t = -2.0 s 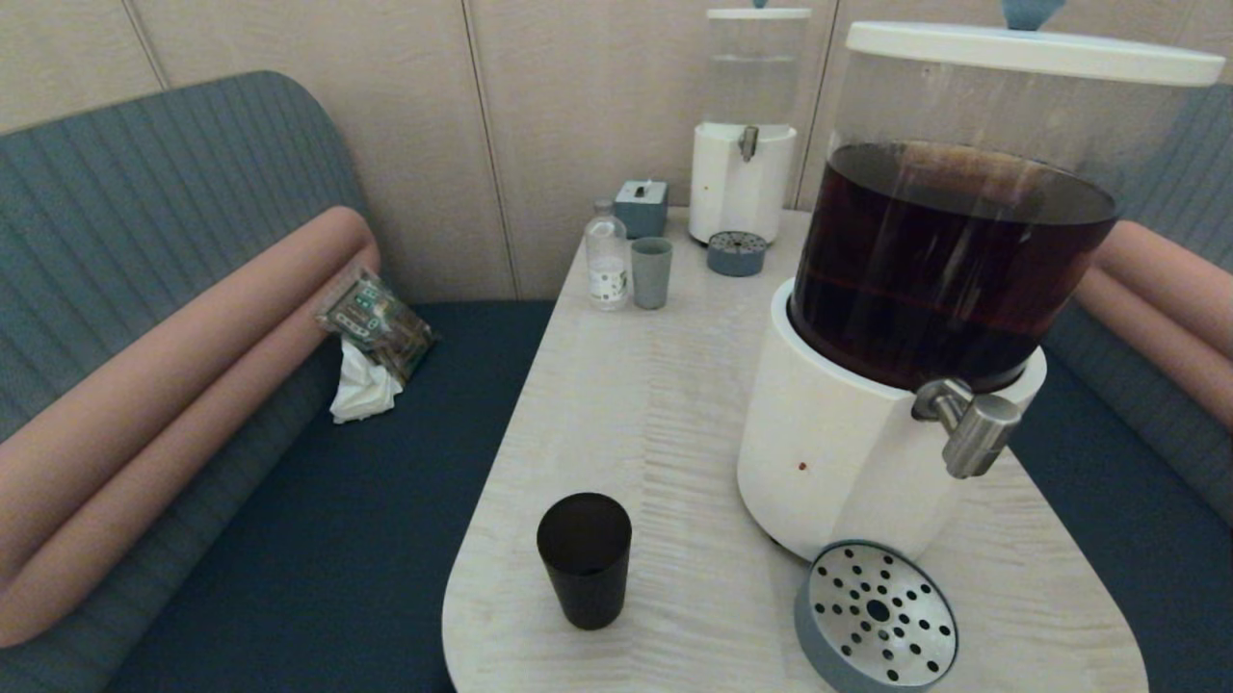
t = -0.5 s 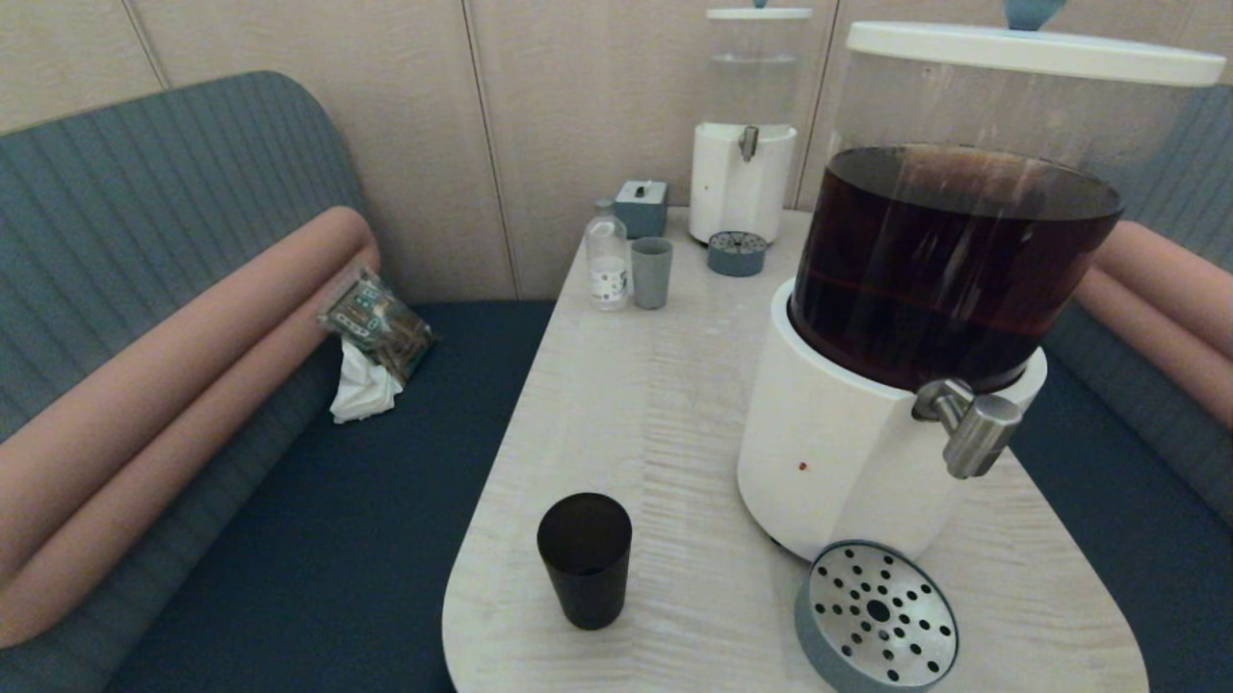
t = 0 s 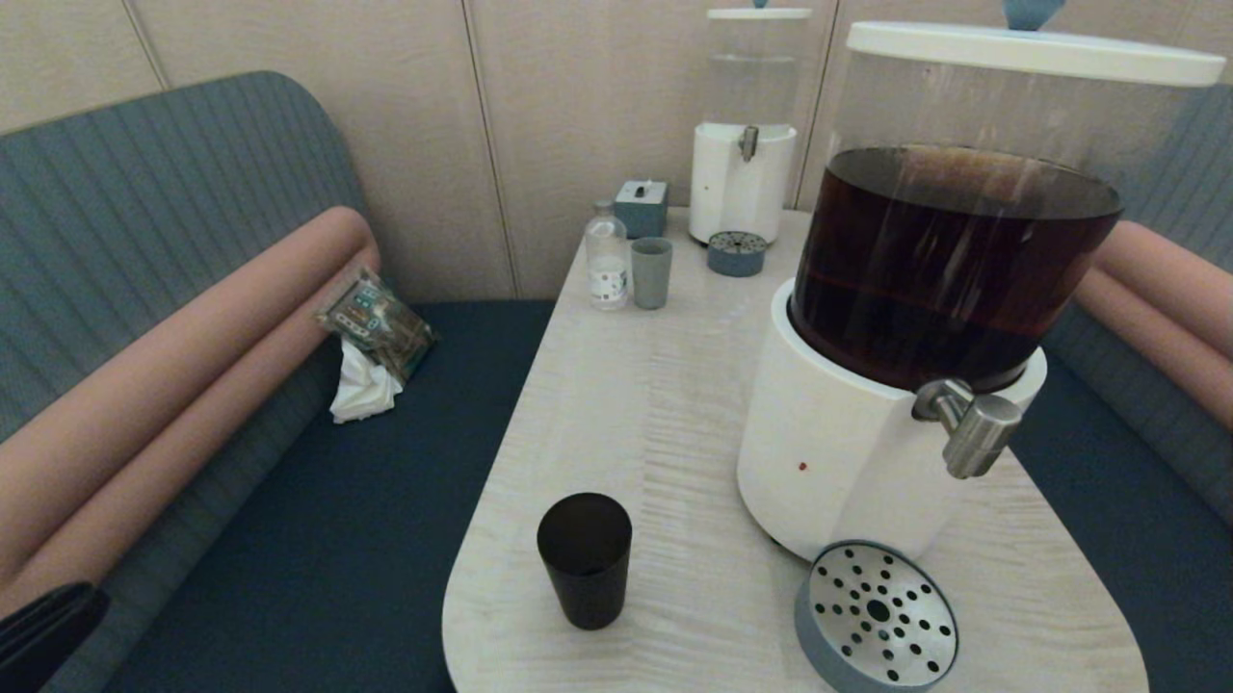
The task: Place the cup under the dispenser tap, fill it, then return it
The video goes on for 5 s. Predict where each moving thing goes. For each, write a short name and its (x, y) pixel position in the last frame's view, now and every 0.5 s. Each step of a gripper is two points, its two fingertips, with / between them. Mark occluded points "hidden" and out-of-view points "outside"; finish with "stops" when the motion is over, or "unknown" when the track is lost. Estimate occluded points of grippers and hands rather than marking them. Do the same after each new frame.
robot's left gripper: (80, 587)/(83, 589) (228, 538)/(238, 549) (333, 507)/(371, 569) (386, 509)/(427, 599) (414, 543)/(449, 635) (429, 530)/(459, 628) (462, 522)/(486, 625) (496, 513)/(519, 609) (527, 502)/(552, 591) (567, 498)/(593, 589) (588, 507)/(612, 603)

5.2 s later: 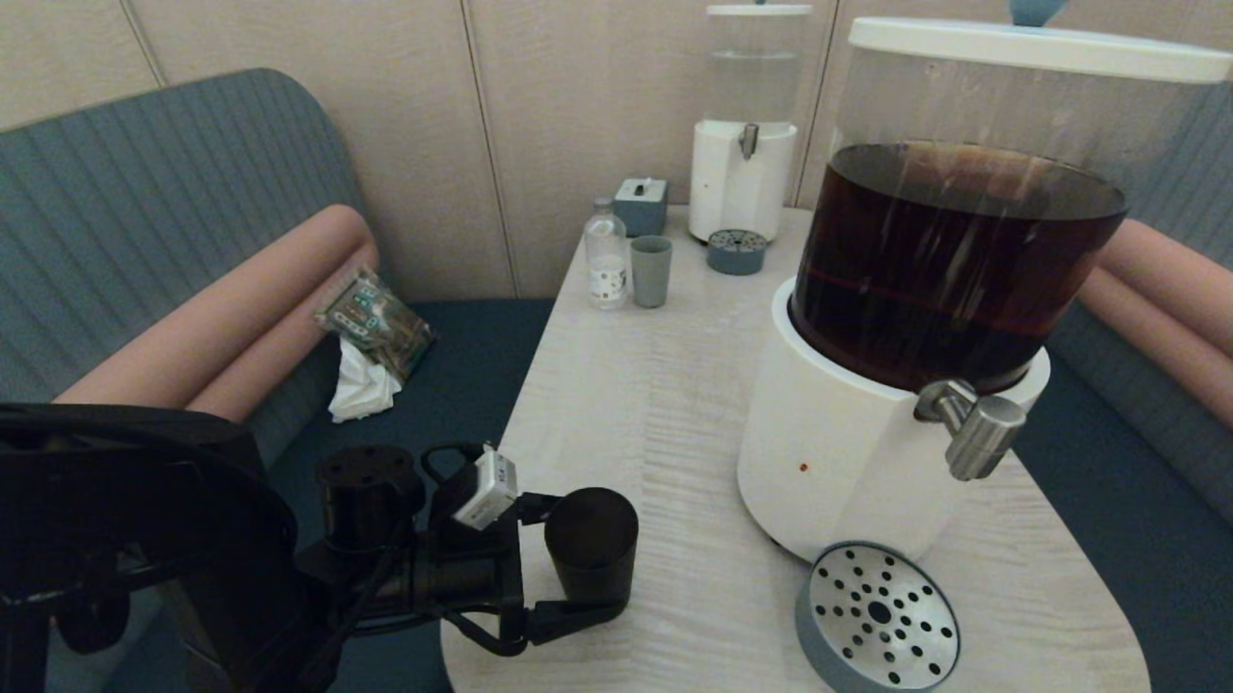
black cup: (591, 552) (591, 549) (590, 548) (594, 589) (683, 616) (785, 604) (825, 592) (865, 580) (883, 576) (890, 576) (927, 564)
robot's left gripper: (594, 503)/(620, 597) (598, 501)/(622, 582) (603, 511)/(618, 565) (592, 520)/(603, 592) (720, 553)/(734, 659) (812, 538)/(836, 626) (862, 522)/(891, 599) (875, 526)/(904, 599) (882, 523)/(910, 591) (888, 523)/(916, 591) (880, 514)/(921, 613)

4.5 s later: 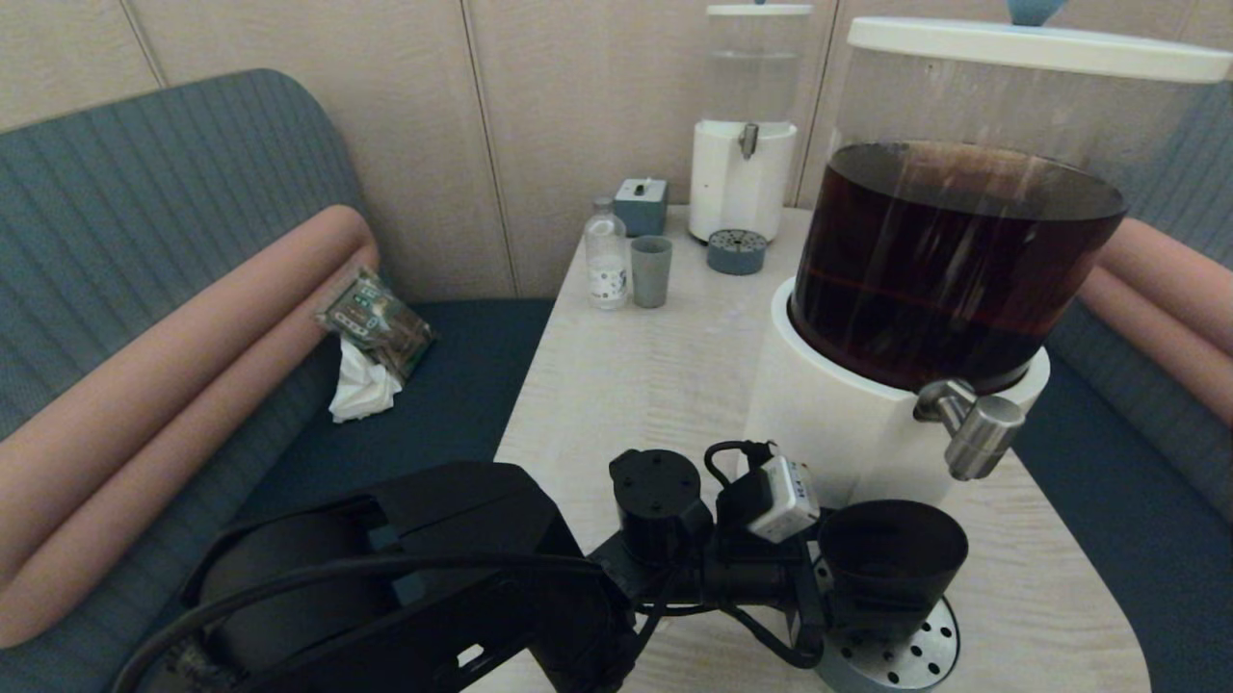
black cup: (890, 576) (930, 563) stops
robot's left gripper: (888, 524)/(916, 591) (880, 514)/(921, 614) (879, 507)/(928, 624) (863, 520)/(916, 642) (820, 566)/outside (787, 585)/(818, 654) (707, 486)/(709, 488) (411, 268)/(413, 268) (83, 271)/(85, 272) outside outside

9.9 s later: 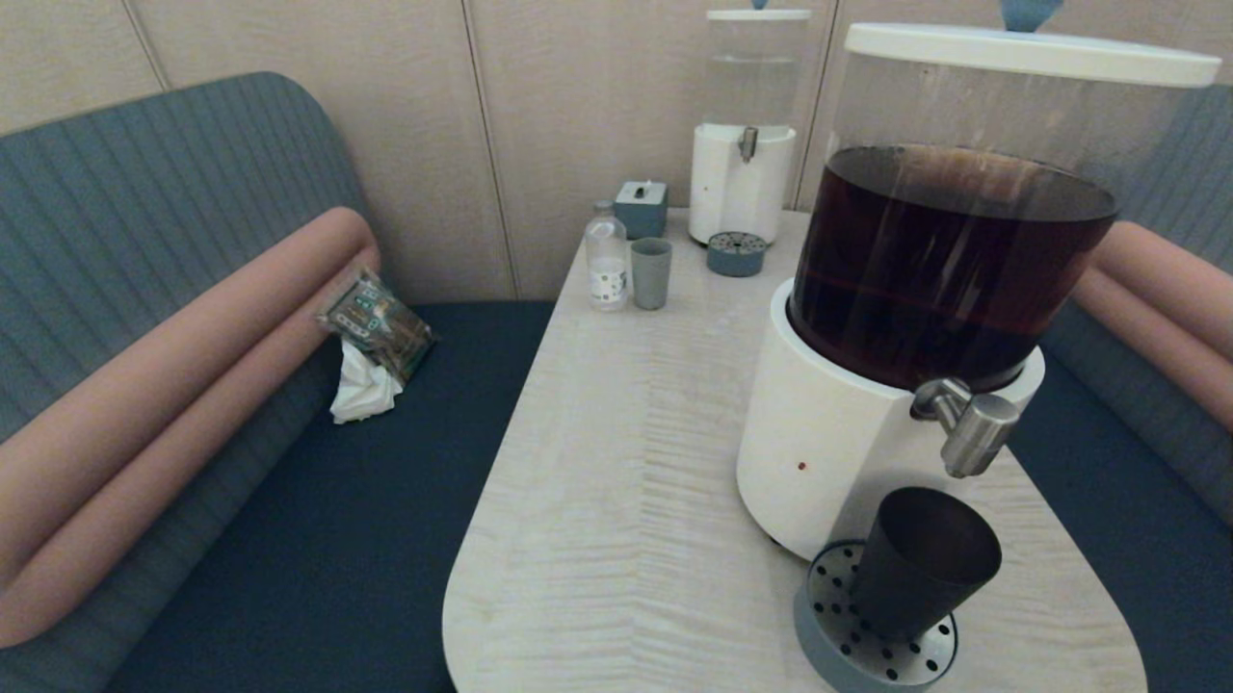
robot's right gripper: outside outside (1192, 353)/(1195, 354) (1083, 368)/(1085, 369) (1047, 368)/(1048, 368) (1024, 375)/(1025, 375) (1009, 378)/(1010, 378) (991, 388)/(993, 388) (974, 398)/(975, 397) (948, 393)/(950, 393) (954, 388)/(955, 387)

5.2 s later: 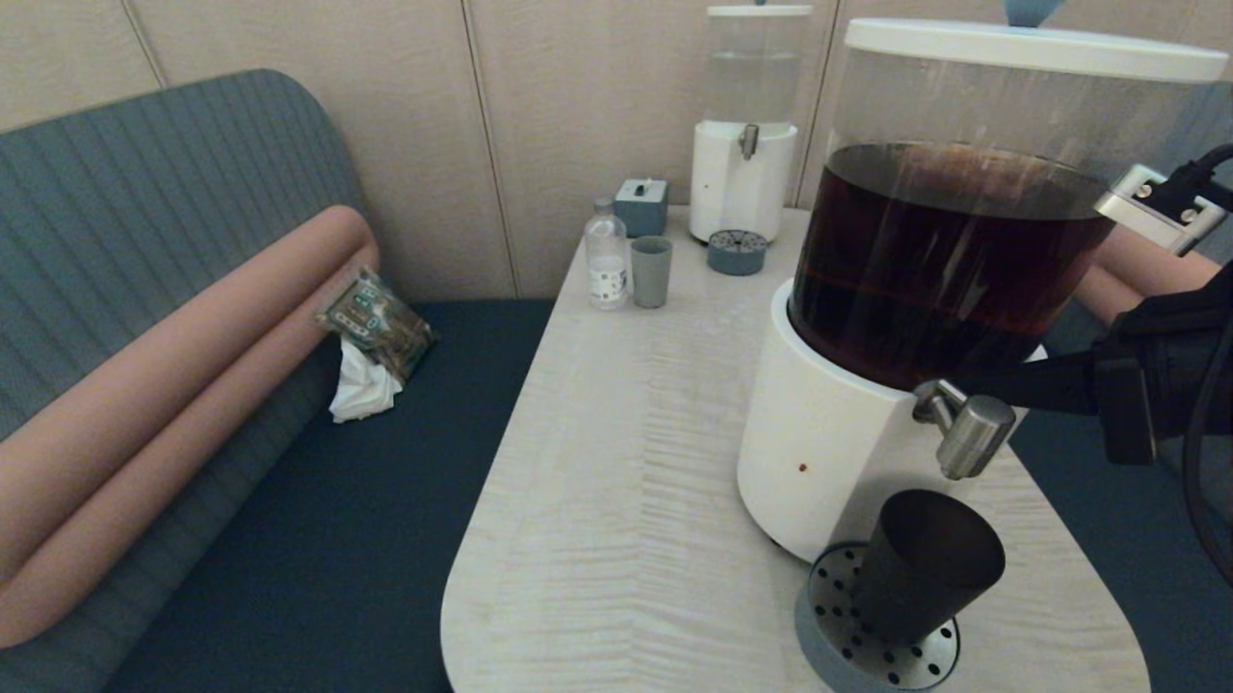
black cup: (929, 564) (927, 572) (925, 580) stops
robot's right gripper: (959, 390)/(960, 389) (951, 401)/(951, 400) (945, 404)/(946, 402) (933, 418)/(934, 416) (928, 407)/(929, 405) (926, 407)/(927, 405) (925, 408)/(925, 405) (924, 407)/(924, 405) (923, 407)/(924, 405) (926, 411)/(927, 409) (947, 395)/(948, 393)

